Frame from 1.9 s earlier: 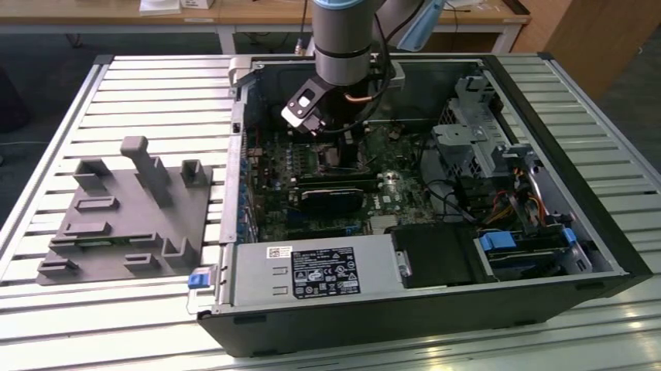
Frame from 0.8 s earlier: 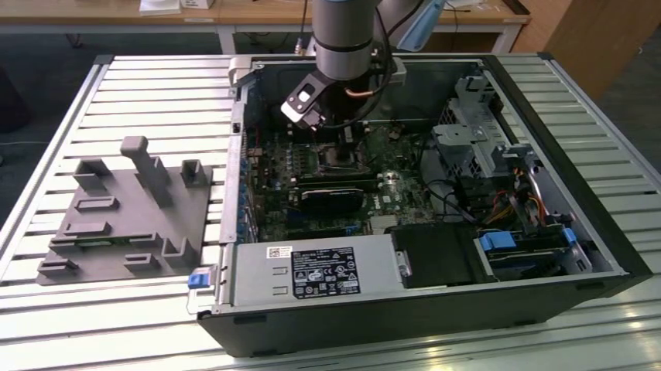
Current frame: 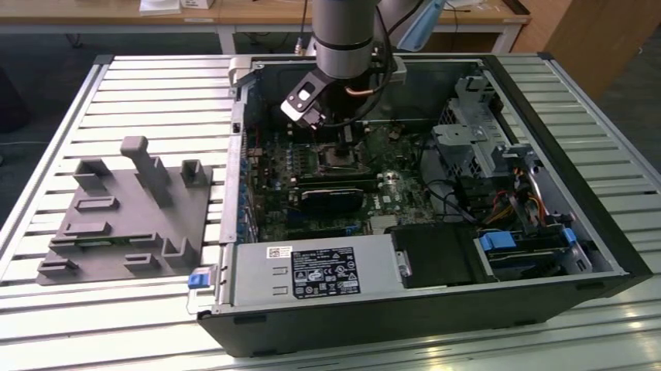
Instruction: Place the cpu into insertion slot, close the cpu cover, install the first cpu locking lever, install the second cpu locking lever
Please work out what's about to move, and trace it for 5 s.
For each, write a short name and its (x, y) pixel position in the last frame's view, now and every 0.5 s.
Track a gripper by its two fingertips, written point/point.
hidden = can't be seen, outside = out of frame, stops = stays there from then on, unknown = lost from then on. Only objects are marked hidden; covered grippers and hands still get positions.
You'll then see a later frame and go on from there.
gripper: (342, 159)/(342, 159) (342, 159)/(342, 159) (342, 158)/(342, 158) (342, 157)/(342, 157) (342, 156)/(342, 156) (343, 153)/(343, 153) (343, 149)/(343, 149) (344, 142)/(344, 142) (344, 138)/(344, 137) (345, 140)/(345, 140) (350, 140)/(350, 140)

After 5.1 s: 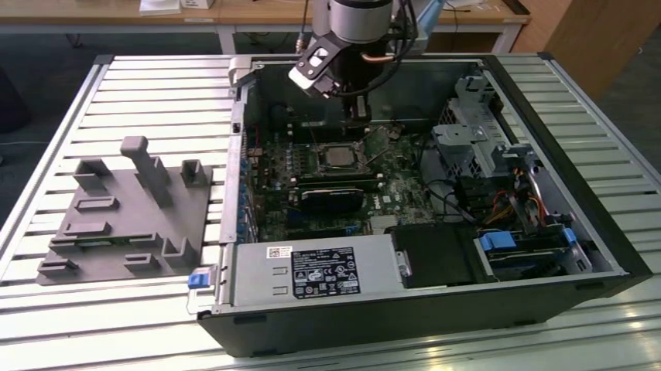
gripper: (351, 140)/(351, 140) (353, 139)/(353, 139) (356, 139)/(356, 138) (361, 138)/(361, 138) (366, 138)/(366, 138) (369, 138)/(369, 137) (374, 137)/(374, 137) (379, 137)/(379, 137) (383, 137)/(383, 137) (387, 137)/(387, 137) (390, 137)/(390, 137)

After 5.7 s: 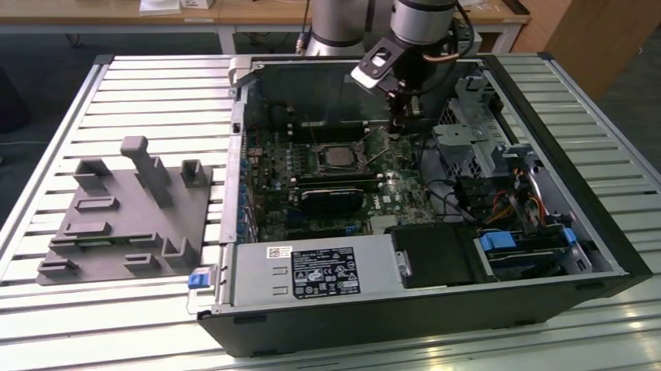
metal CPU socket cover: (376, 144) (376, 144) (376, 144) (376, 144) (376, 144) (375, 144) (371, 143) (362, 141) (360, 141) (357, 141) (354, 141)
gripper: (393, 137)/(393, 137) (396, 137)/(396, 137) (397, 138)/(397, 137) (396, 139)/(396, 139) (395, 141)/(395, 140) (391, 141)/(391, 141) (386, 141)/(386, 141) (381, 142)/(381, 141) (376, 142)/(376, 142) (371, 143)/(371, 143) (367, 144)/(367, 143)

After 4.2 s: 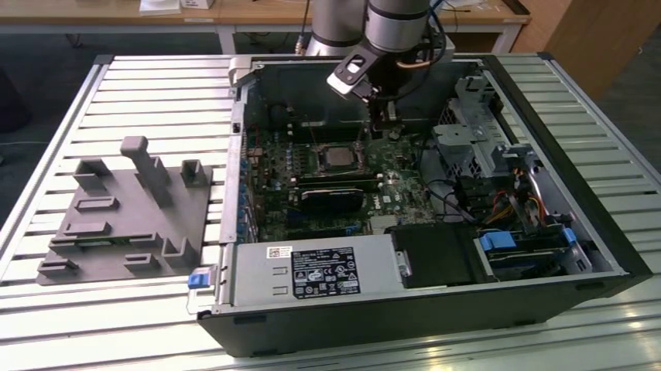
metal CPU socket cover: (358, 141) (356, 141) (350, 145) (339, 156) stops
gripper: (374, 142)/(373, 142) (369, 143)/(369, 143) (366, 144)/(366, 144) (364, 146)/(364, 145) (361, 147)/(361, 147) (357, 147)/(356, 147) (348, 148)/(348, 147) (344, 148)/(344, 148) stops

